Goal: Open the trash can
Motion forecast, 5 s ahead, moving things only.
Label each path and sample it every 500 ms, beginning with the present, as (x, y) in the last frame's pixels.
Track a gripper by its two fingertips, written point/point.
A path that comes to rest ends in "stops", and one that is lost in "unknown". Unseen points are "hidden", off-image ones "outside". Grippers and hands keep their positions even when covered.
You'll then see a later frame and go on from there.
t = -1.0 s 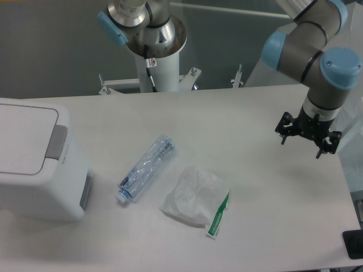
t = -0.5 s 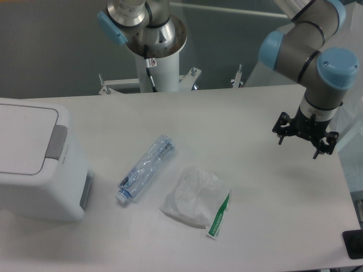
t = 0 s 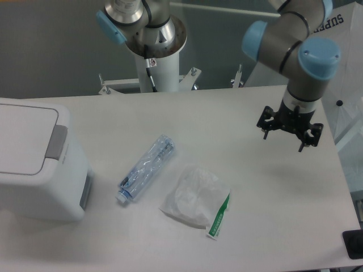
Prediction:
gripper: (300, 148)/(267, 137) (280, 155)/(245, 147) (235, 178)/(196, 170) (166, 181)/(123, 175) (122, 162)/(77, 152) (114, 155)/(71, 144) (105, 156)/(61, 144) (105, 157)/(63, 145) (105, 156)/(63, 145) (106, 157)/(64, 146) (113, 158)/(70, 147)

